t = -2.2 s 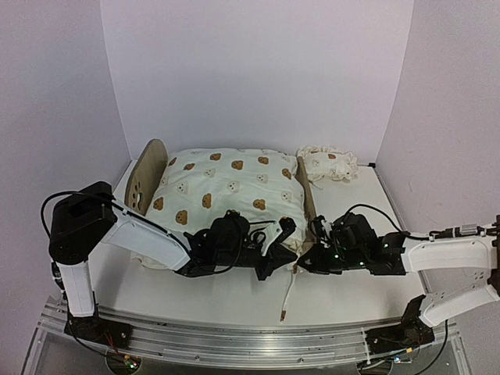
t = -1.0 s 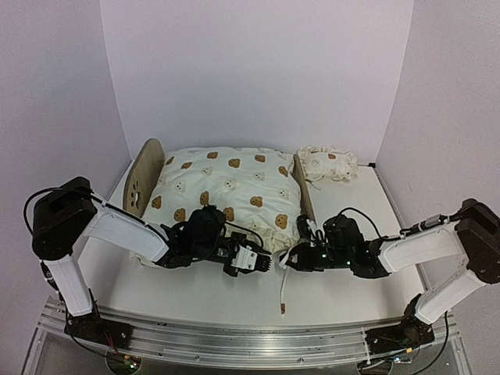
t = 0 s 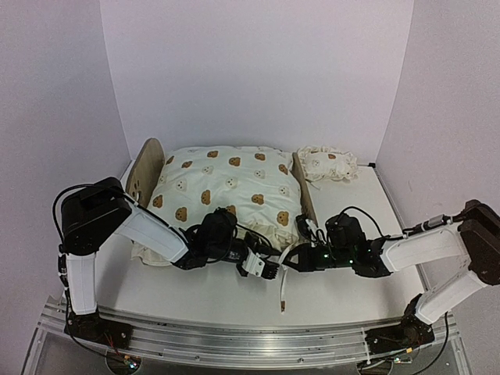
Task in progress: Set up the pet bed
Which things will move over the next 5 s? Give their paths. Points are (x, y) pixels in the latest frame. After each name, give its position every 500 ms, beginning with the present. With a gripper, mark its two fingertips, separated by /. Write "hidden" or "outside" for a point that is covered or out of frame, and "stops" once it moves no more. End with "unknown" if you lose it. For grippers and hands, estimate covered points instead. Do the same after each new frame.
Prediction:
robot's left gripper: (281, 254)/(278, 264) (277, 249)/(275, 255) (276, 243)/(275, 248) (284, 233)/(283, 238) (283, 245)/(281, 252) (294, 225)/(298, 236) (293, 237)/(296, 242) (295, 242)/(295, 242) (290, 238)/(290, 238) (283, 246)/(283, 246) (270, 244)/(268, 253)
robot's right gripper: (281, 259)/(281, 259) (282, 258)/(282, 258) (287, 256)/(287, 256) (289, 252)/(289, 252) (300, 248)/(300, 248) (304, 249)/(304, 249) (304, 250)/(305, 250) (305, 248)/(305, 248) (289, 236)/(289, 236) (279, 234)/(279, 234) (275, 236)/(276, 236)

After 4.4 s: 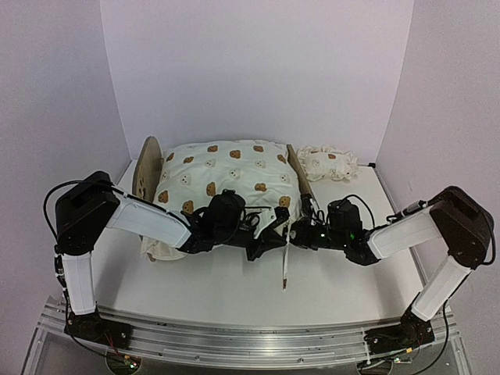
robot's left gripper: (285, 244)/(285, 244) (274, 252)/(272, 262) (270, 237)/(268, 247) (274, 237)/(272, 246) (278, 240)/(277, 246) (279, 240)/(278, 244) (280, 237)/(279, 243) (280, 233)/(280, 242) (275, 237)/(275, 237) stops
robot's right gripper: (279, 232)/(279, 232) (276, 235)/(276, 235) (274, 239)/(274, 239) (275, 245)/(275, 245) (276, 245)/(276, 245) (277, 243)/(277, 243) (278, 242)/(278, 242) (278, 240)/(278, 240) (275, 240)/(275, 240) (277, 237)/(281, 239) (284, 259)/(298, 257)

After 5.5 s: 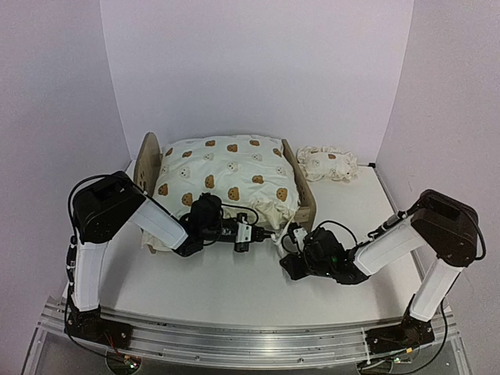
robot's left gripper: (272, 234)/(272, 234) (264, 242)/(264, 242) (257, 271)/(257, 271) (254, 279)/(254, 279) (273, 279)/(273, 279) (279, 278)/(269, 297) (234, 206)/(232, 238) (167, 201)/(176, 227) (160, 229)/(161, 262) (161, 230)/(161, 230) (166, 175)/(166, 175)
robot's right gripper: (281, 262)/(286, 260) (330, 197)/(330, 197) (331, 182)/(332, 182) (328, 190)/(328, 190) (333, 258)/(333, 258) (336, 261)/(353, 266) (283, 200)/(302, 201) (227, 215)/(246, 211) (227, 217)/(245, 214) (225, 216)/(244, 213) (209, 214)/(225, 209)

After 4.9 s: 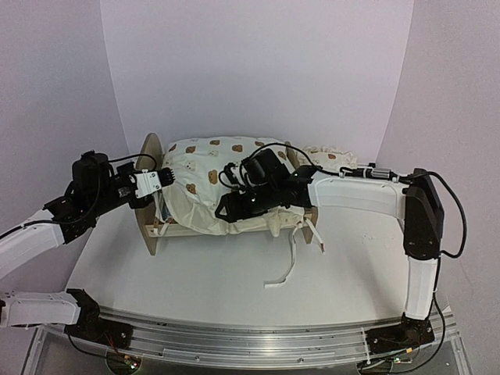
robot's left gripper: (163, 174)/(163, 174) (170, 167)/(170, 167) (171, 160)/(171, 160) (171, 156)/(171, 156) (169, 148)/(169, 148) (168, 149)/(168, 149) (169, 157)/(169, 157) (169, 162)/(169, 162) (168, 164)/(168, 164) (164, 163)/(173, 179) (159, 198)/(169, 208)
robot's right gripper: (216, 215)/(233, 212) (170, 224)/(180, 216) (161, 229)/(172, 221) (152, 227)/(153, 227) (152, 223)/(154, 222) (144, 218)/(150, 217) (168, 249)/(179, 244) (190, 184)/(208, 177) (170, 187)/(182, 179) (183, 172)/(183, 172) (184, 164)/(184, 164)

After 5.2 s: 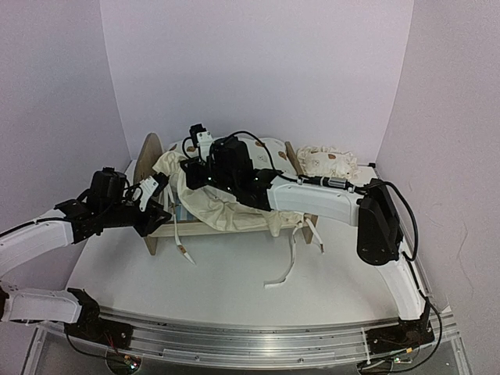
robot's left gripper: (162, 209)/(170, 216) (164, 210)/(164, 210) (142, 180)/(142, 180) (140, 166)/(140, 166) (149, 180)/(149, 180) (157, 199)/(157, 199) (153, 209)/(160, 228) (153, 204)/(159, 220) (161, 213)/(164, 224) (154, 222)/(153, 241) (157, 225)/(156, 231)
robot's right gripper: (184, 164)/(184, 164) (184, 166)/(184, 166) (183, 166)/(184, 166) (183, 167)/(183, 167) (183, 170)/(184, 170) (183, 173)/(183, 173) (183, 186)/(183, 186) (181, 207)/(181, 207) (183, 204)/(196, 199) (216, 202)/(231, 197) (218, 208)/(233, 203)

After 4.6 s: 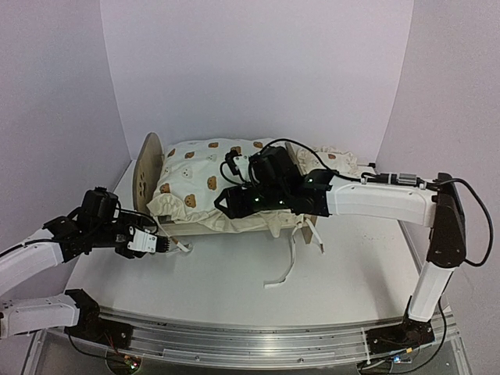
bear-print mattress with ties: (228, 186) (228, 186) (228, 186) (227, 185) (227, 185) (227, 185) (228, 185) (236, 176) (244, 160) stops
wooden pet bed frame: (223, 198) (223, 198) (222, 198) (222, 197) (222, 197) (222, 197) (222, 196) (229, 188) (236, 176) stops
robot's left gripper: (155, 225)/(152, 244) (157, 227)/(157, 227) (157, 209)/(157, 209) (159, 197)/(159, 220) (163, 221)/(159, 245) (179, 210)/(178, 231) (181, 227)/(181, 232) (192, 211)/(193, 214) (201, 201)/(202, 203) (203, 196)/(204, 197) (204, 195)/(205, 197)
robot's right gripper: (216, 204)/(232, 199) (218, 209)/(234, 204) (219, 208)/(234, 202) (220, 211)/(235, 206) (221, 216)/(236, 210) (225, 219)/(239, 214) (226, 231)/(240, 226) (214, 248)/(225, 239) (190, 251)/(202, 243) (169, 232)/(181, 225) (173, 225)/(173, 225)

